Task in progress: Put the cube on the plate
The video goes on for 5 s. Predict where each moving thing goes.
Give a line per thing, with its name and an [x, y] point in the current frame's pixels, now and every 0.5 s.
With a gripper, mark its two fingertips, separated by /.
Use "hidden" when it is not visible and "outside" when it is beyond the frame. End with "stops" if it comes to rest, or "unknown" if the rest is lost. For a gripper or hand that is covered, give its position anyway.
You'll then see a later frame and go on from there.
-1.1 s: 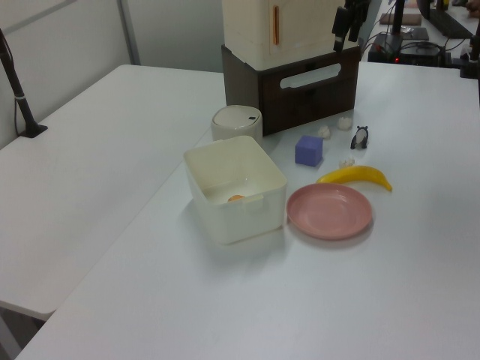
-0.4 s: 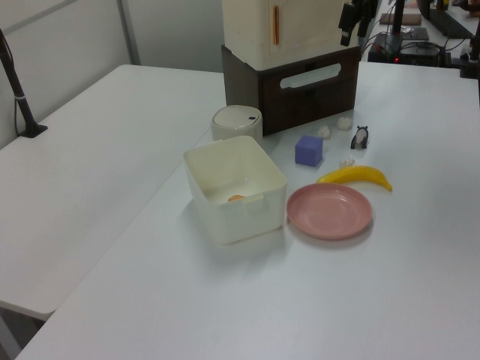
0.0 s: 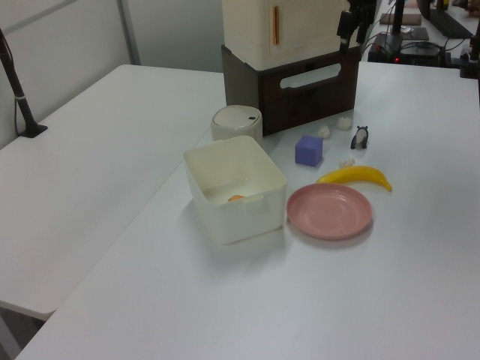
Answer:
purple cube: [309, 151] [309, 151] [309, 151] [309, 151] [309, 151] [309, 151] [309, 151] [309, 151] [309, 151] [309, 151] [325, 134]
gripper: [360, 43]/[344, 52] [359, 36]/[344, 47] [366, 25]/[350, 35] [399, 19]/[384, 28] [399, 24]/[383, 31] [361, 75]/[348, 85] [340, 112]/[328, 124] [324, 126]/[310, 140] [320, 136]/[305, 150] [317, 146]/[308, 156] [335, 129]/[326, 139]

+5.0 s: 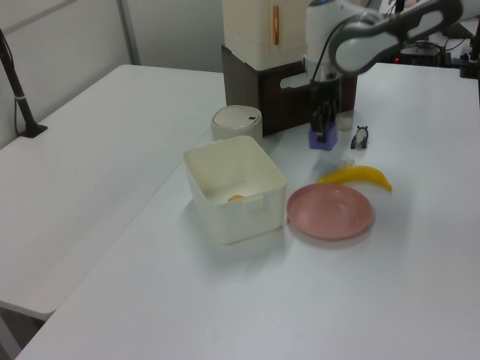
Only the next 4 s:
purple cube: [323, 135] [355, 130] [351, 175] [339, 182] [338, 200] [338, 205] stops
gripper: [332, 131]/[323, 141] [363, 124]/[358, 136] [361, 172]/[348, 185] [352, 177]/[332, 186] [358, 173]/[327, 187] [367, 139]/[338, 155] [387, 57]/[367, 70] [391, 18]/[379, 28] [389, 13]/[378, 23]

